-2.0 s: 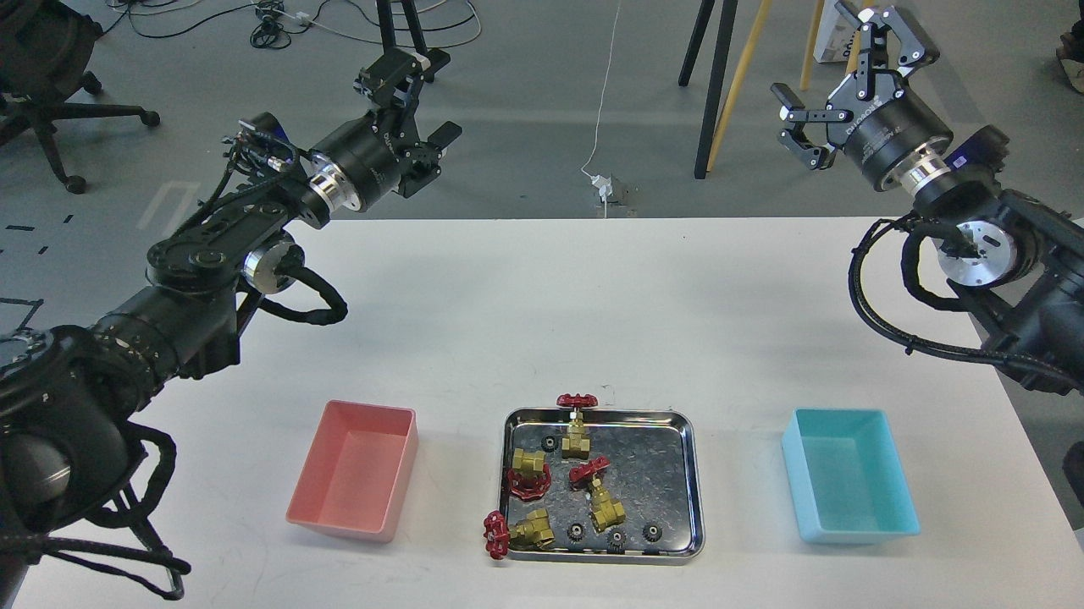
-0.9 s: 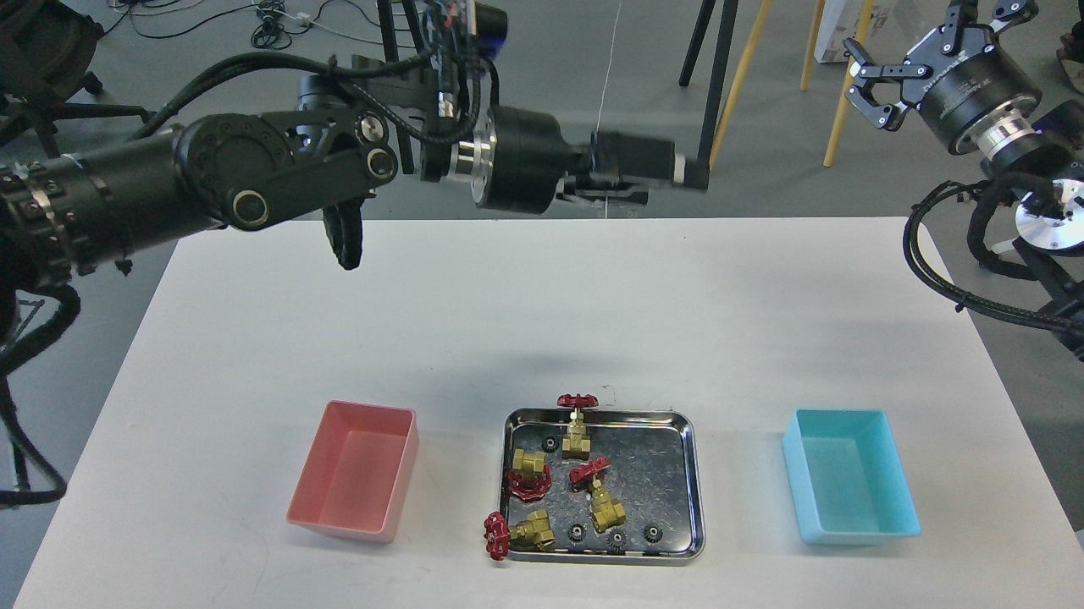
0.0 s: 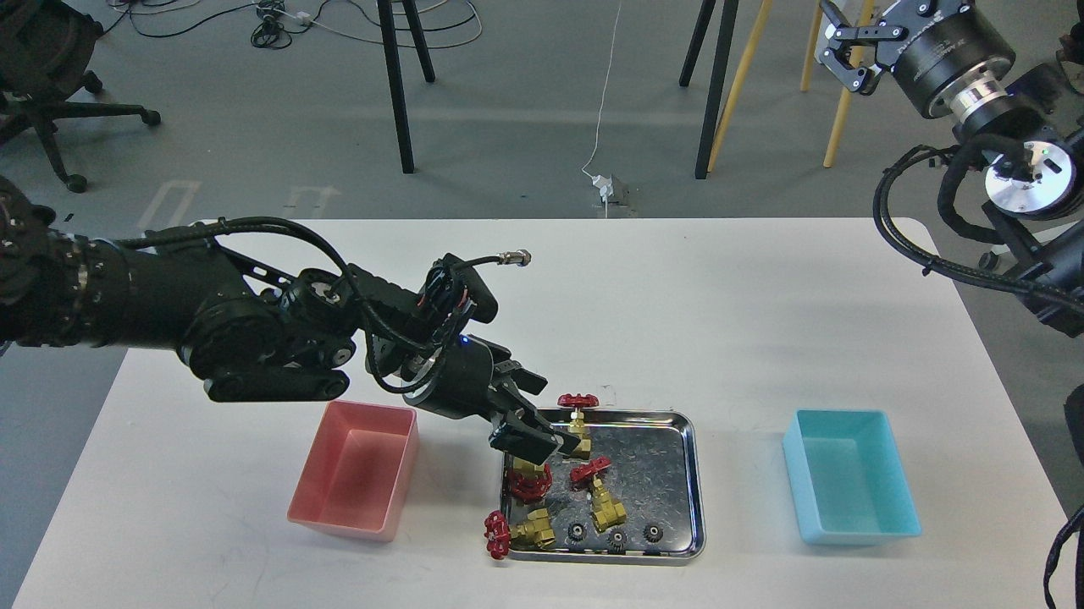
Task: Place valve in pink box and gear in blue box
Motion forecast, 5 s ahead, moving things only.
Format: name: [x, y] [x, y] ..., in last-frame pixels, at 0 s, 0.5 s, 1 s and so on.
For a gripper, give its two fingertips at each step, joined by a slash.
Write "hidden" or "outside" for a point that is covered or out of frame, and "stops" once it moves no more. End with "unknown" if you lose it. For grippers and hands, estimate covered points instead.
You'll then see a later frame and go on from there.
brass valve with red handwheel: [528, 475] [528, 475] [528, 475] [531, 473] [535, 468] [538, 461] [525, 422] [430, 381] [362, 424] [359, 441] [360, 465]
robot's left gripper: [560, 450]/[529, 398] [550, 472]/[521, 422] [538, 491]/[514, 445] [527, 494]/[508, 454] [522, 483]/[513, 464] [527, 464]/[524, 458] [512, 428]/[509, 423] [411, 388]/[407, 383] [347, 432]/[343, 427] [350, 451]/[343, 441] [357, 465]/[336, 437]
robot's right gripper: outside outside/[807, 27] outside/[801, 42] outside/[800, 50] outside/[801, 57] outside/[802, 60] outside/[801, 37] outside outside outside outside

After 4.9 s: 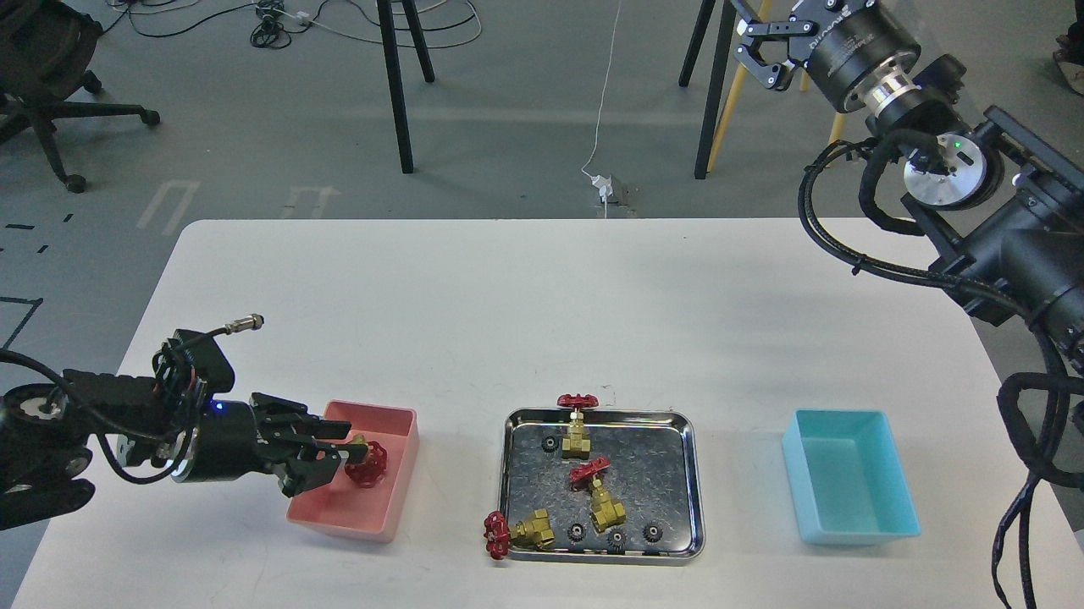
brass valve with red handwheel: [361, 460] [356, 487] stops
robot's left gripper: [357, 466]/[336, 439] [347, 396]/[318, 369] [398, 91]/[392, 139] [494, 64]/[504, 130] [482, 78]/[497, 144] [470, 93]/[487, 158] [472, 97]/[489, 162] [470, 106]/[487, 170] [470, 108]/[486, 172] [475, 110]/[492, 174] [480, 113]/[496, 177]
robot's right gripper: outside [569, 53]/[588, 126] [576, 385]/[620, 336] [665, 475]/[671, 429] [652, 533]/[649, 486] [661, 533]/[656, 486] [664, 537]/[660, 490] [665, 541]/[662, 494] [665, 545]/[663, 499] [664, 536]/[663, 491] [660, 547]/[661, 502]

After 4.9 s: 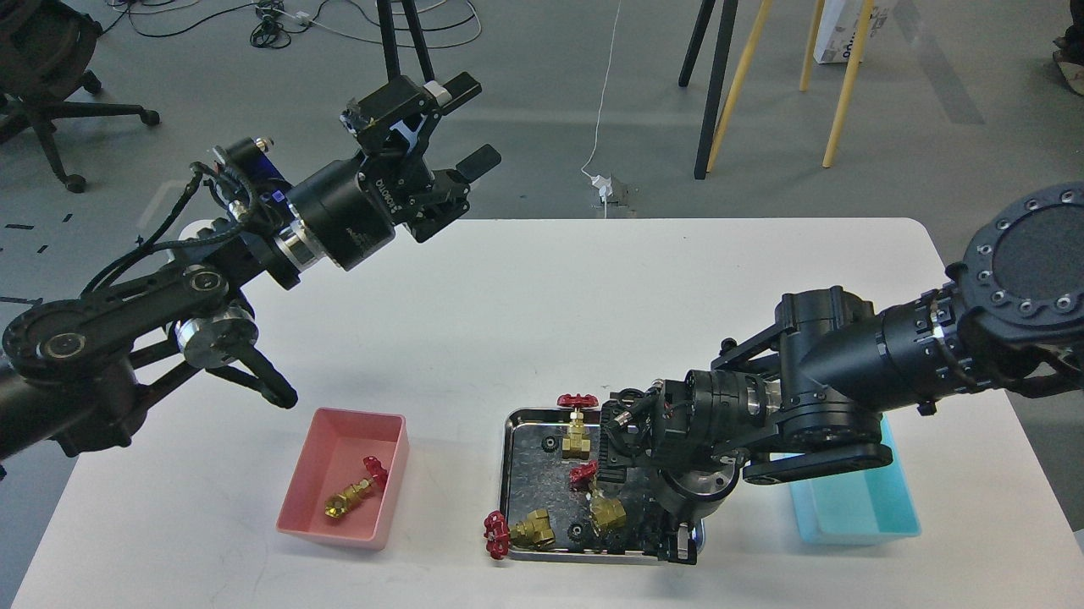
small black gear: hidden hidden hidden hidden hidden hidden hidden [793, 423] [832, 423] [839, 445] [840, 491]
robot's left gripper: [479, 111]/[495, 175] [480, 115]/[497, 179] [479, 121]/[495, 184] [484, 122]/[500, 186] [483, 123]/[499, 186] [491, 127]/[507, 189] [512, 135]/[527, 198] [511, 146]/[525, 207] [518, 149]/[531, 210] [522, 153]/[535, 213] [417, 64]/[437, 128]
robot's right gripper: [660, 545]/[661, 500] [661, 548]/[662, 504] [658, 540]/[660, 497] [654, 539]/[656, 505] [654, 527]/[655, 518] [647, 487]/[647, 482] [781, 430]/[783, 426] [794, 429]/[796, 425] [805, 412]/[807, 408] [844, 457]/[882, 399] [703, 206]/[758, 215]

